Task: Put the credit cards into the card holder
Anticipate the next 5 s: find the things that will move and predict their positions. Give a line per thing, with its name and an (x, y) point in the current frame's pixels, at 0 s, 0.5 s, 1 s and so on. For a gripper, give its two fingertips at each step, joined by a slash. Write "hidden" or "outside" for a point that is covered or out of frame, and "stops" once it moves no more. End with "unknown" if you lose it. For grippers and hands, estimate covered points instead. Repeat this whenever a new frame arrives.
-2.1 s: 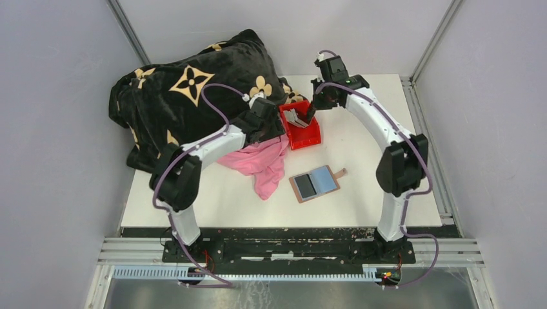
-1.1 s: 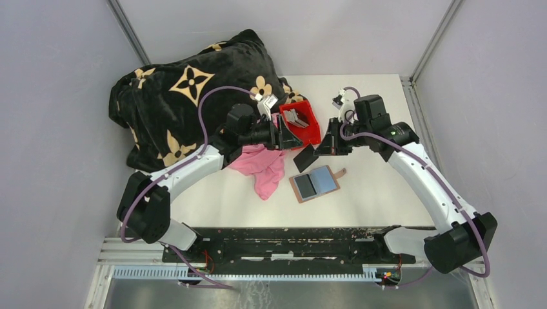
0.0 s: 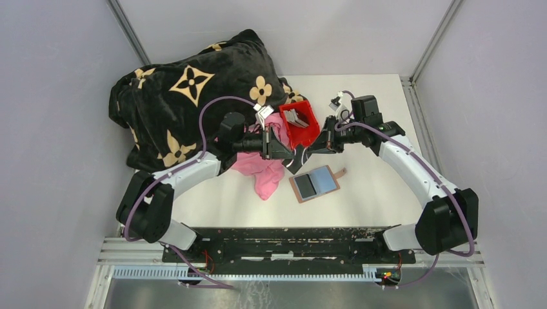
black credit card: (297, 160) (296, 170) (307, 186) (305, 180) (306, 181) (308, 183) (300, 185) (295, 185) (301, 184) stops
robot's left gripper: (295, 157)/(295, 157) (290, 167)/(290, 167) (306, 185)/(306, 185) (303, 178)/(303, 178) (306, 181)/(306, 181) (308, 183)/(308, 183) (299, 184)/(299, 184) (291, 182)/(291, 182) (299, 182)/(299, 182) stops
robot's right gripper: (307, 150)/(307, 150) (311, 148)/(318, 151) (341, 164)/(341, 164) (339, 169)/(339, 169) (339, 175)/(339, 175) (339, 177)/(339, 177) (334, 180)/(334, 180) (327, 183)/(327, 183) stops

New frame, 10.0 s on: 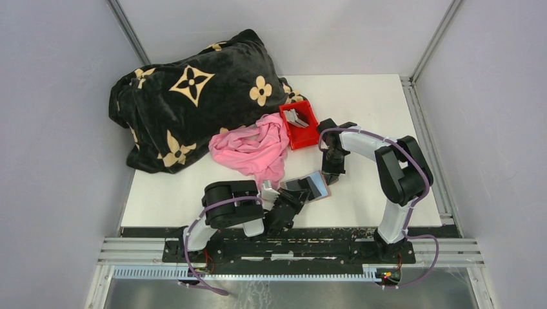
robot's right gripper: (328, 184)/(328, 184) (328, 184)/(328, 184) (327, 184)/(327, 184) (327, 183)/(328, 183) (327, 182)/(333, 183) (324, 168)/(330, 168) (304, 172)/(304, 172) (292, 183)/(292, 183) (296, 187)/(296, 187) (301, 190)/(302, 190) (306, 188)/(306, 188)

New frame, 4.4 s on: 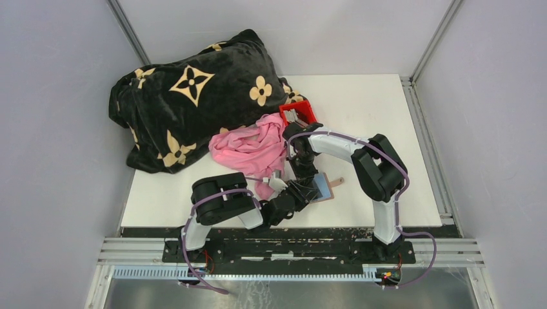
black credit card: (311, 189) (315, 188) (319, 188) (322, 188) (321, 189) (315, 194) (312, 197) (311, 197) (311, 197) (308, 198) (307, 200)
brown card holder with blue sleeves: (309, 189) (310, 189) (311, 189) (311, 189) (310, 190) (307, 191) (305, 191) (304, 191) (303, 191) (301, 192) (299, 194)
robot's left gripper: (315, 195)/(318, 192) (315, 195)/(318, 192) (315, 195)/(319, 192) (313, 196)/(316, 193) (308, 197)/(312, 194) (287, 195)/(297, 192) (271, 187)/(283, 183) (271, 179)/(284, 177) (275, 180)/(287, 178) (276, 181)/(288, 180) (276, 186)/(286, 185)
robot's right gripper: (300, 190)/(301, 190) (305, 188)/(306, 188) (310, 187)/(311, 187) (312, 186)/(312, 186) (311, 185)/(313, 184) (300, 169)/(308, 168) (313, 180)/(324, 181) (318, 193)/(329, 198) (319, 194)/(329, 201) (315, 192)/(323, 199) (314, 193)/(321, 200)

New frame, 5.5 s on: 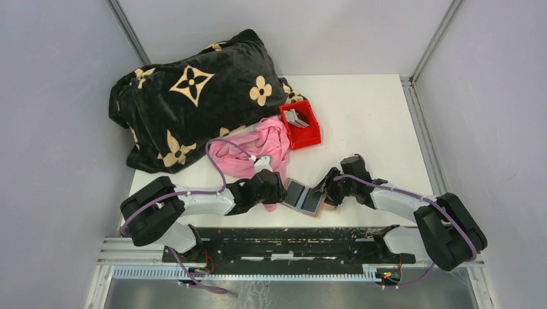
black credit card: (312, 201) (316, 200) (325, 202) (329, 198) (327, 187) (326, 184) (322, 184) hidden hidden hidden hidden
brown card holder with blue sleeves: (303, 197) (306, 197) (314, 201) (319, 198) (318, 188) (318, 185) (315, 185) (311, 187) stops
robot's left gripper: (278, 195)/(287, 194) (279, 197)/(290, 196) (286, 195)/(298, 194) (293, 196)/(304, 195) (256, 183)/(268, 178) (268, 166)/(281, 162) (285, 187)/(292, 186) (288, 195)/(293, 194) (289, 195)/(293, 194) (283, 193)/(288, 193) (304, 185)/(309, 185)
robot's right gripper: (310, 192)/(317, 198) (317, 189)/(319, 190) (326, 193)/(328, 194) (330, 190)/(331, 191) (326, 178)/(328, 178) (324, 171)/(330, 172) (319, 172)/(326, 173) (311, 172)/(318, 172) (302, 173)/(310, 174) (298, 178)/(305, 180) (294, 179)/(302, 180)

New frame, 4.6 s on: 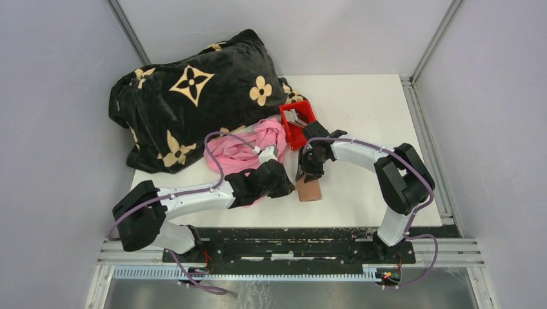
brown card holder with blue sleeves: (309, 189) (308, 188) (306, 188) (307, 188) (309, 187) (309, 187) (308, 186) (313, 177) (325, 162) (326, 170) (314, 180)
robot's left gripper: (289, 187)/(294, 187) (304, 189)/(308, 188) (298, 197)/(302, 197) (299, 195)/(303, 195) (299, 195)/(303, 195) (300, 195)/(303, 195) (300, 195)/(303, 195) (302, 193)/(306, 193) (282, 185)/(289, 184) (267, 190)/(273, 189) (254, 195)/(260, 193)
robot's right gripper: (297, 179)/(305, 180) (294, 179)/(302, 180) (294, 178)/(302, 180) (295, 175)/(306, 177) (310, 165)/(321, 168) (314, 188)/(326, 192) (305, 184)/(314, 189) (313, 186)/(313, 186) (335, 159)/(335, 159) (332, 168)/(332, 168) (302, 181)/(312, 175)

